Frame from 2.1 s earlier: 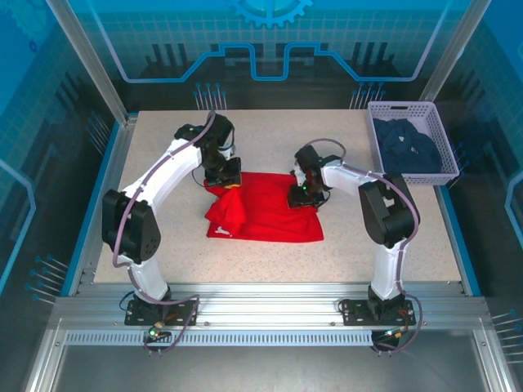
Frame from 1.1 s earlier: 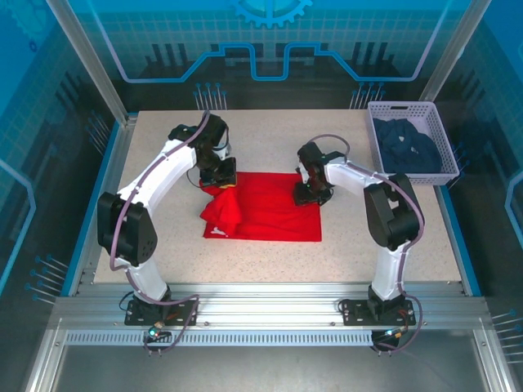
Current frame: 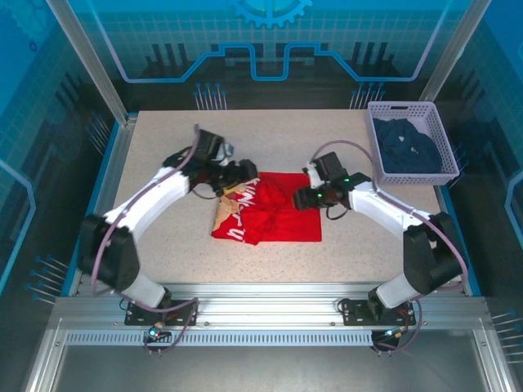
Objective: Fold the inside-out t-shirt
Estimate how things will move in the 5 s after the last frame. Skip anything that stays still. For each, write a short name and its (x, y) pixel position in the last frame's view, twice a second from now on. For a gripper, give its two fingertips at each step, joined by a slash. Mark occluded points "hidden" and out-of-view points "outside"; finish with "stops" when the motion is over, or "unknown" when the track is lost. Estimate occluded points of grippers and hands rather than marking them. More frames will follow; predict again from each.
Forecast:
red t-shirt: (269, 207) (269, 207) (269, 207) (270, 207) (272, 207) (277, 208) stops
robot's left gripper: (238, 188)/(257, 178) (237, 219)/(255, 210) (255, 218)/(260, 216) (275, 215)/(276, 215) (293, 207)/(294, 207) (305, 212)/(305, 213) (318, 215)/(331, 219) (257, 193)/(272, 192) (253, 198)/(269, 196) (250, 200)/(266, 199) (250, 201)/(266, 200)
robot's right gripper: (298, 202)/(313, 199) (258, 191)/(275, 186) (269, 183)/(272, 182) (278, 174)/(280, 173) (280, 173)/(282, 173) (283, 169)/(287, 168) (308, 165)/(319, 165) (312, 192)/(325, 192) (309, 196)/(311, 196) (320, 194)/(327, 195) (317, 178)/(324, 179)

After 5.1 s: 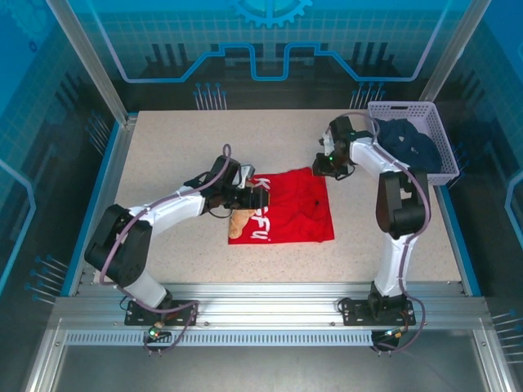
red t-shirt: (281, 207) (281, 207) (281, 207) (272, 210) (265, 212) (264, 211) (264, 210) (264, 210) (265, 210) (258, 162) (258, 148)
robot's left gripper: (251, 202)/(267, 202) (258, 208)/(274, 208) (253, 180)/(269, 178) (229, 215)/(245, 211) (234, 188)/(250, 183) (231, 183)/(247, 177) (217, 177)/(233, 170) (229, 181)/(241, 176) (237, 180)/(238, 180) (236, 147)/(237, 147) (231, 114)/(231, 114)
robot's right gripper: (316, 175)/(322, 175) (327, 177)/(334, 177) (310, 221)/(319, 222) (290, 182)/(298, 181) (280, 176)/(290, 175) (294, 173)/(303, 174) (291, 170)/(305, 170) (284, 175)/(295, 175) (283, 176)/(284, 176) (287, 150)/(287, 150) (289, 111)/(290, 111)

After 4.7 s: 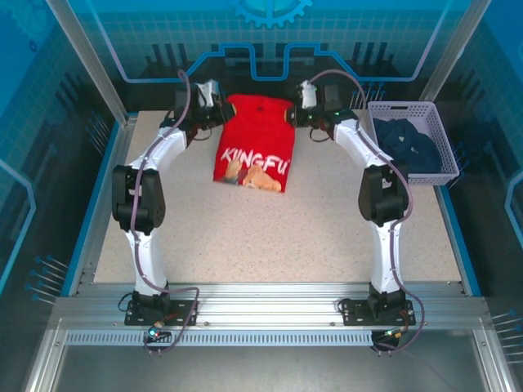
red t-shirt: (256, 143) (260, 152) (258, 144) (258, 118) (266, 166) (272, 204) (274, 204) (275, 204) (275, 203) (277, 202) (275, 198)
robot's left gripper: (234, 111)/(235, 111) (228, 141)/(228, 141) (223, 114)/(224, 114) (226, 111)/(227, 111) (241, 204)/(241, 204) (245, 191)/(246, 190) (242, 199)/(245, 198) (223, 187)/(238, 183) (244, 197)/(257, 195) (232, 198)/(249, 194) (252, 202)/(259, 201)
robot's right gripper: (286, 116)/(287, 116) (290, 141)/(291, 141) (291, 114)/(292, 113) (285, 102)/(286, 102) (296, 194)/(297, 194) (298, 188)/(299, 188) (299, 193)/(303, 193) (304, 178)/(315, 176) (297, 192)/(305, 192) (305, 184)/(315, 184) (301, 191)/(311, 190)

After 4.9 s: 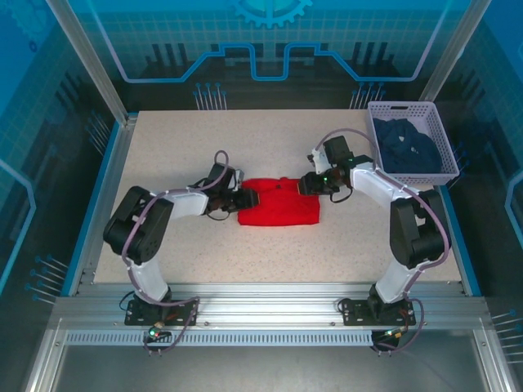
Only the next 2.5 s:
red t-shirt: (279, 202) (258, 185) (181, 154) stops
robot's left gripper: (245, 205)/(256, 202) (229, 179)/(229, 179) (150, 152)/(161, 149) (157, 164)/(182, 157) (164, 193)/(189, 186) (168, 190)/(194, 188)
robot's right gripper: (301, 190)/(311, 190) (302, 191)/(312, 191) (300, 181)/(311, 180) (312, 184)/(335, 180) (349, 197)/(378, 196) (344, 186)/(372, 185)

